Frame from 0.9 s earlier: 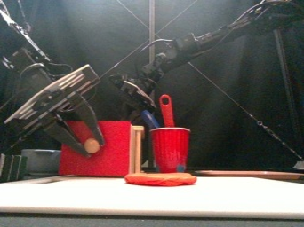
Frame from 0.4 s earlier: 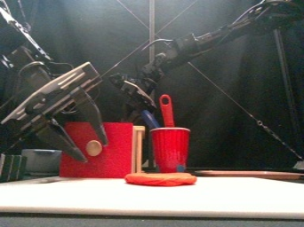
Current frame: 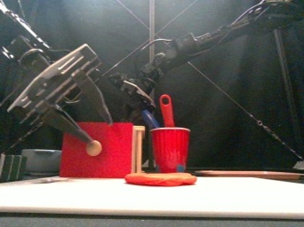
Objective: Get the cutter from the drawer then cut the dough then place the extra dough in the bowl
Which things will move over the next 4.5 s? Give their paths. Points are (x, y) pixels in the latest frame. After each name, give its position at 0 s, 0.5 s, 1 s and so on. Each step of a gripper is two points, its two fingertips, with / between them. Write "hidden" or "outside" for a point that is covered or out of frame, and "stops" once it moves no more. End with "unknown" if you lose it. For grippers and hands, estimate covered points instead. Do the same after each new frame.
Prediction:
round metal cutter with handle: hidden hidden hidden hidden hidden hidden hidden (120, 122) (167, 133) (214, 144)
left gripper: (111, 124)/(92, 142) (91, 76)/(82, 95) (75, 80)/(70, 99) (74, 82)/(70, 100) (74, 84)/(69, 101) (74, 86)/(69, 103) (74, 87)/(68, 104) (75, 87)/(70, 103) (80, 86)/(74, 102) (84, 85)/(78, 100)
right gripper: (122, 127)/(126, 128) (115, 112)/(119, 112) (109, 100)/(114, 101) (106, 112)/(113, 113) (103, 124)/(113, 126) (102, 131)/(110, 132) (103, 119)/(107, 120) (123, 108)/(127, 109) (168, 118)/(172, 119) (213, 128)/(218, 130)

